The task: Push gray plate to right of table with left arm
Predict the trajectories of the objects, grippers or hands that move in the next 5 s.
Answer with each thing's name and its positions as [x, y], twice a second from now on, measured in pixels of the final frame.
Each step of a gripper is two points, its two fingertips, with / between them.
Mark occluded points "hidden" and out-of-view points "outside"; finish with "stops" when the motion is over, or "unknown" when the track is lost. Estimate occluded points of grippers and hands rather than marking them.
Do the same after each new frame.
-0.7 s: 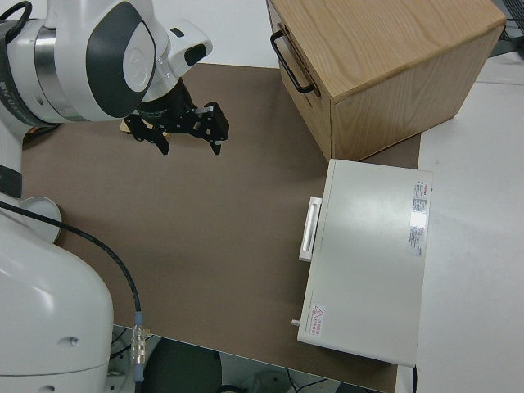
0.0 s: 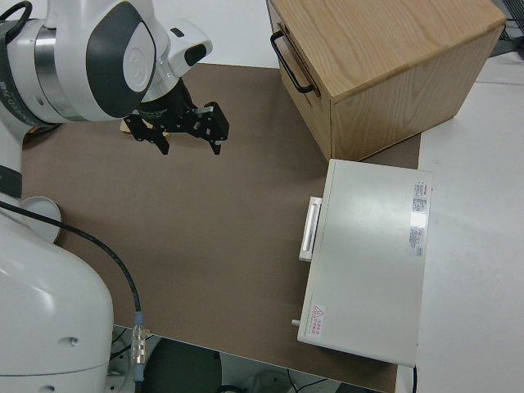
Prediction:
gray plate: [34, 224] [34, 224] [34, 224] [34, 224] [34, 224] [34, 224] [34, 224] [34, 224] [38, 224] [50, 222] [70, 222]

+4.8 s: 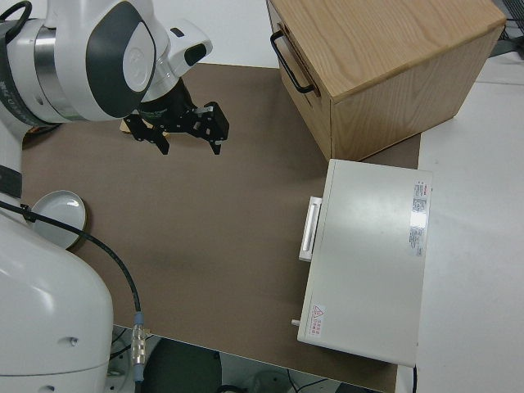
gray plate: [58, 220] [89, 223] [120, 227] [149, 229] [173, 230] [196, 230] stops
left gripper: [35, 220]/[32, 223] [66, 223]/[62, 227] [96, 226]/[93, 230] [125, 229]/[122, 233] [148, 231]/[145, 234] [169, 232]/[165, 235] [168, 225]/[150, 228] [165, 218]/[134, 221] [143, 216]/[112, 215] [86, 191]/[54, 188] [44, 171]/[11, 168]

